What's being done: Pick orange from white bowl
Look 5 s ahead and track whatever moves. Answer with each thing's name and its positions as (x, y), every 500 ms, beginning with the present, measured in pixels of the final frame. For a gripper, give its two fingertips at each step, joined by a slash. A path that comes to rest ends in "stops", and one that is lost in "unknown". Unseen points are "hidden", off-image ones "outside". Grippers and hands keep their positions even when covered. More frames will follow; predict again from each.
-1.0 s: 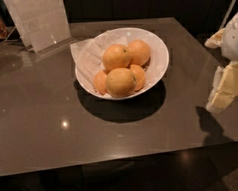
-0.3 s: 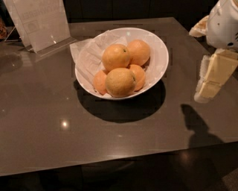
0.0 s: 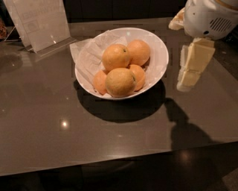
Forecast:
robot gripper: (181, 89)/(170, 27) (162, 81)/(147, 25) (154, 80)/(138, 26) (144, 71)/(125, 21) (134, 62)/(109, 18) (128, 59)/(100, 17) (127, 63)/(99, 22) (127, 67)/(98, 28) (126, 68)/(100, 37) (119, 65)/(101, 44) (117, 61)/(105, 43)

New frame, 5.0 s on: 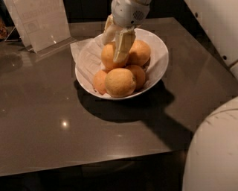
orange: (115, 56) (116, 57) (116, 58) (116, 58) (116, 58) (116, 58) (115, 57) (114, 57) (113, 57) (112, 56) (110, 53)
robot gripper: (117, 61)/(105, 43) (121, 65)/(105, 39) (123, 68)/(105, 38) (123, 68)/(105, 38) (123, 68)/(103, 37) (123, 69)/(104, 41) (121, 70)/(105, 47) (120, 70)/(106, 47) (118, 70)/(106, 46) (115, 70)/(105, 44) (111, 68)/(104, 41)

